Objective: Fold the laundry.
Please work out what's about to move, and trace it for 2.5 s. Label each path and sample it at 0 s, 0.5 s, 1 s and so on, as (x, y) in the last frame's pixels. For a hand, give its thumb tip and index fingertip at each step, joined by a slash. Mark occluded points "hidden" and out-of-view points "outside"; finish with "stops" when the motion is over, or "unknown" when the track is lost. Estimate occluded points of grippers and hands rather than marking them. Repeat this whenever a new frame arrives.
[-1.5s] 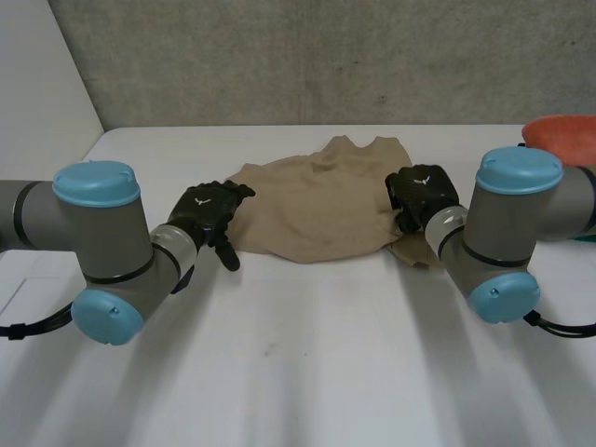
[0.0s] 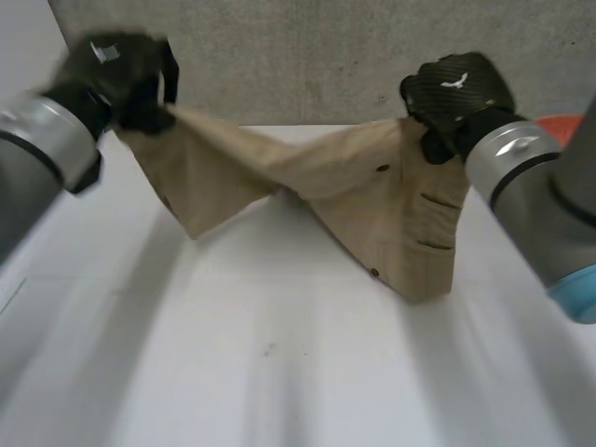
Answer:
tan buttoned vest: (321, 196) (310, 189) (300, 183) (314, 200) (319, 204) (319, 203)
left black-gloved robot hand: (170, 119)/(170, 101) (188, 147)/(190, 129) (206, 174)/(209, 158) (222, 227)/(231, 207) (226, 218)/(236, 198) (231, 209)/(237, 193)
right black-gloved robot hand: (428, 146)/(411, 115) (418, 167)/(403, 140) (408, 188)/(396, 164) (415, 248)/(398, 211) (416, 263)/(396, 221) (405, 260)/(391, 234)

